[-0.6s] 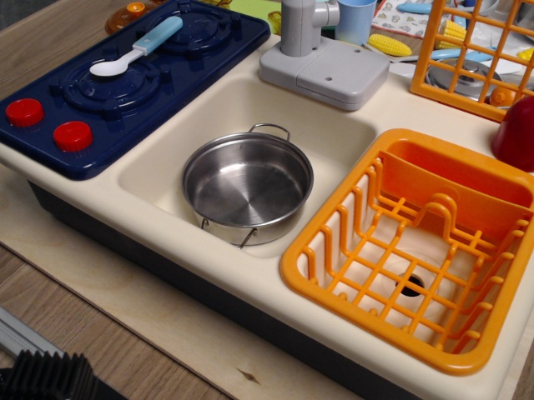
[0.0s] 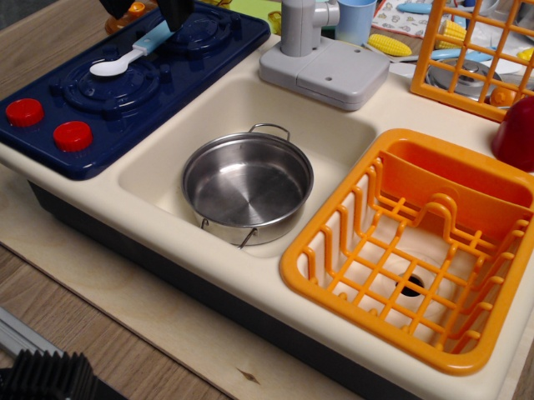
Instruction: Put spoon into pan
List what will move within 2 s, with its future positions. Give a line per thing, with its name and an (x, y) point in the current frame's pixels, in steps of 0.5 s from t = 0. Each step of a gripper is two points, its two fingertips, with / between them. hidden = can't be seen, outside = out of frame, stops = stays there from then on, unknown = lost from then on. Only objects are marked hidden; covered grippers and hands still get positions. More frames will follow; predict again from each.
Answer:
white spoon with blue handle: (139, 47) (142, 45) (155, 38) (168, 32) (175, 28)
black robot gripper: (118, 18)/(174, 31) (129, 50)/(178, 60) (145, 43)/(185, 52) (160, 36)/(193, 45) (169, 33)/(198, 40)

